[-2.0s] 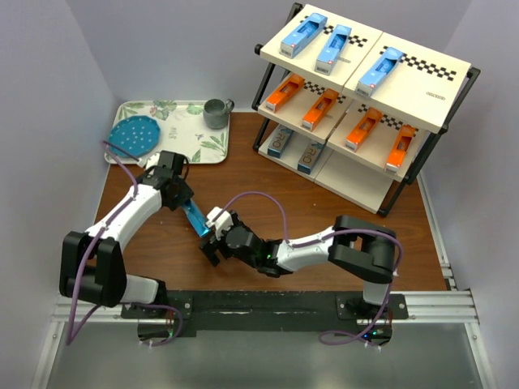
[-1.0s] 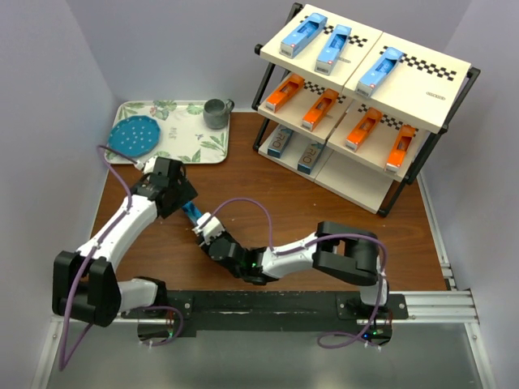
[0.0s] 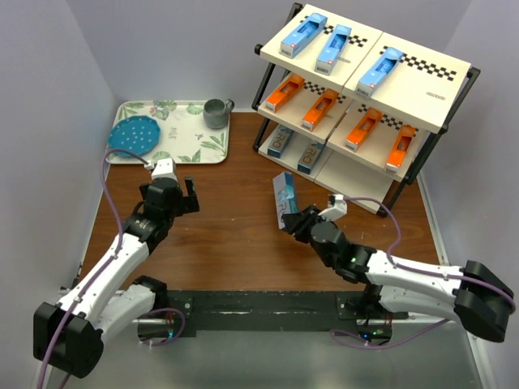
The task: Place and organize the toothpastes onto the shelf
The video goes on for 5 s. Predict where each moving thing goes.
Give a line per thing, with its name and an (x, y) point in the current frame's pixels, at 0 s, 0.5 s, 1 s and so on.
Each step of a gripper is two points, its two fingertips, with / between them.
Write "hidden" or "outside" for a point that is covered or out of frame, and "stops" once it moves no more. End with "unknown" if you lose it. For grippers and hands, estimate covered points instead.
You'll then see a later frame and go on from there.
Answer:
blue-grey toothpaste box: (285, 200) (317, 194) (348, 187) (361, 183) (350, 182) (350, 182) (350, 181) (350, 179) (352, 179) (354, 181) (358, 183)
robot's right gripper: (284, 216)/(291, 219) (316, 203)/(320, 209) (348, 191)/(349, 198) (358, 187)/(357, 194) (356, 183)/(355, 202) (351, 193)/(359, 213) (328, 209)/(348, 224) (322, 197)/(343, 209) (332, 192)/(350, 203) (337, 194)/(346, 201) (341, 198)/(347, 205)

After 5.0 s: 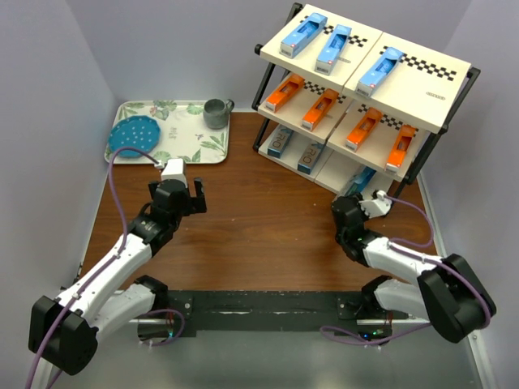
robot's left gripper: (172, 198)/(201, 196) (172, 198)/(201, 196) (172, 198)/(201, 196) (172, 197)/(201, 196) (172, 198)/(201, 196) (172, 197)/(201, 196) (172, 197)/(201, 196) (172, 197)/(201, 196) (174, 197)/(203, 196) (156, 182)/(187, 181) (98, 180)/(134, 173)
robot's right gripper: (341, 198)/(347, 205) (345, 197)/(347, 205) (345, 190)/(344, 197) (345, 189)/(341, 203) (349, 188)/(345, 202) (349, 185)/(345, 200) (354, 175)/(351, 190) (337, 183)/(342, 199) (321, 202)/(339, 212) (372, 197)/(402, 204) (427, 194)/(469, 205)

